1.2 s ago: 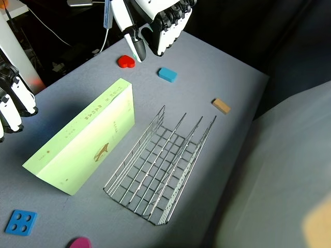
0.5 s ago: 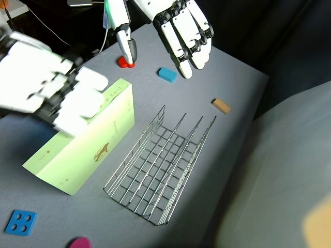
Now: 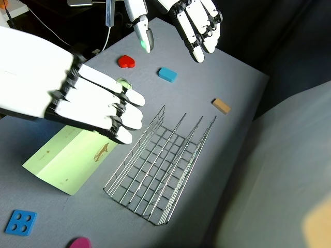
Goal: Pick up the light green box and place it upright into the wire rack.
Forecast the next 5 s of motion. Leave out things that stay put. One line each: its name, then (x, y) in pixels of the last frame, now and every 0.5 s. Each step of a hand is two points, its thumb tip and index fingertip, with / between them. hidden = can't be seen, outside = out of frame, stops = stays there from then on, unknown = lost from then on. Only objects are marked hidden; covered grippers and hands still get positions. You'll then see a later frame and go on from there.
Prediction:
light green box: (85, 136) (85, 136) (85, 136) (85, 136) (85, 133) (85, 130) (89, 128) (112, 128) (131, 127) (135, 134) (140, 140)
left robot hand: (78, 101)/(143, 102) (80, 106)/(142, 110) (81, 109)/(142, 116) (83, 110)/(139, 121) (81, 103)/(134, 113) (79, 96)/(130, 105) (83, 89)/(134, 97) (109, 85)/(166, 86) (121, 95)/(178, 87) (126, 104)/(176, 98) (131, 113)/(175, 109)
right robot hand: (148, 51)/(200, 61) (154, 48)/(204, 57) (158, 44)/(206, 54) (157, 44)/(206, 55) (157, 45)/(206, 55) (156, 45)/(205, 55) (155, 45)/(204, 55) stops

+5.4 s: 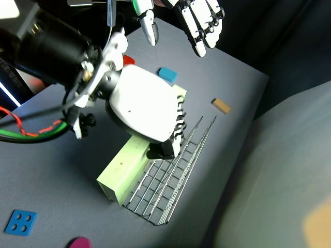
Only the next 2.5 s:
left robot hand: (136, 120)/(173, 118) (139, 123)/(175, 121) (137, 122)/(180, 124) (134, 119)/(186, 126) (126, 115)/(187, 125) (101, 111)/(168, 115)
right robot hand: (154, 45)/(202, 56) (153, 45)/(201, 56) (153, 46)/(202, 57) (153, 46)/(203, 58) (151, 48)/(201, 60) (143, 50)/(194, 65)

